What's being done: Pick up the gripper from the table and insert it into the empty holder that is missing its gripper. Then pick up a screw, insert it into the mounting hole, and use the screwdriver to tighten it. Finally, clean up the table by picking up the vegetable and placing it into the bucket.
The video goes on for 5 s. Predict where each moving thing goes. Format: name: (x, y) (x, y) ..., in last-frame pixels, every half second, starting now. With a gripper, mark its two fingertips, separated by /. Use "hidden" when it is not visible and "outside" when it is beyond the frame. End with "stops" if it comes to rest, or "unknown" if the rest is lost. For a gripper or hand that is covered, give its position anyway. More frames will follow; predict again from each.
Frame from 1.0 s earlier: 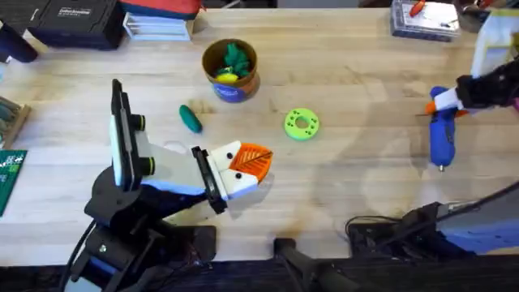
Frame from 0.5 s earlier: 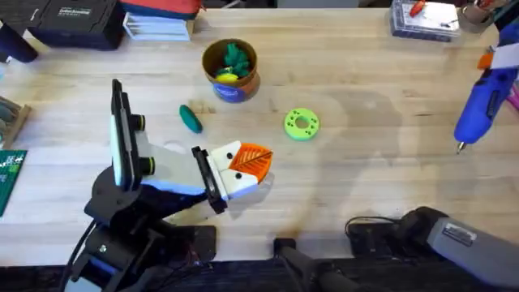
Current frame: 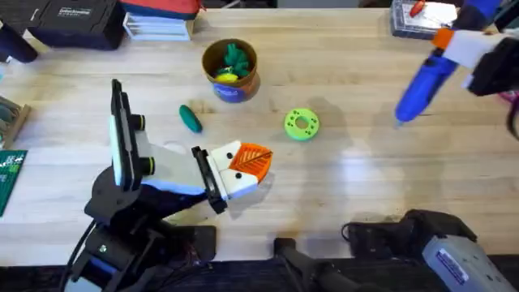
blue electric screwdriver: (444, 57) (347, 50) (282, 52) (244, 62) (231, 69) (225, 75) (225, 77) (224, 80) (228, 75) (244, 54) hidden
right gripper: (434, 41)/(454, 36) (340, 34)/(363, 19) (267, 39)/(294, 17) (224, 54)/(253, 26) (209, 71)/(238, 39) (204, 84)/(229, 48) (204, 88)/(228, 52) (203, 90)/(227, 55) (208, 84)/(233, 49) (225, 60)/(251, 31) (300, 75)/(314, 51)

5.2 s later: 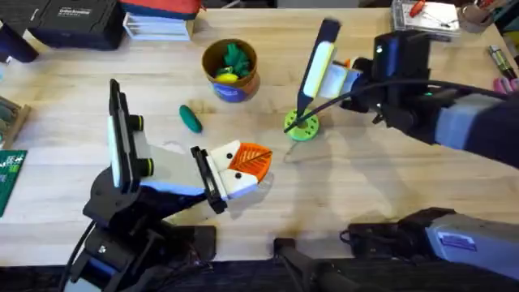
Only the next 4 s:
green toy cucumber: (191, 118) (191, 118) (191, 118) hidden hidden (191, 119) (191, 122) (198, 64) (211, 55)
left gripper: (271, 151)/(272, 153) (266, 142)/(278, 162) (261, 133)/(283, 171) (249, 118)/(254, 155) (232, 103)/(204, 129) (218, 110)/(174, 127) (206, 118)/(183, 125) (210, 58)/(187, 65) (228, 42)/(194, 57)
right gripper: (336, 84)/(344, 62) (338, 91)/(360, 66) (340, 99)/(376, 69) (339, 101)/(383, 71) (336, 101)/(384, 72) stops

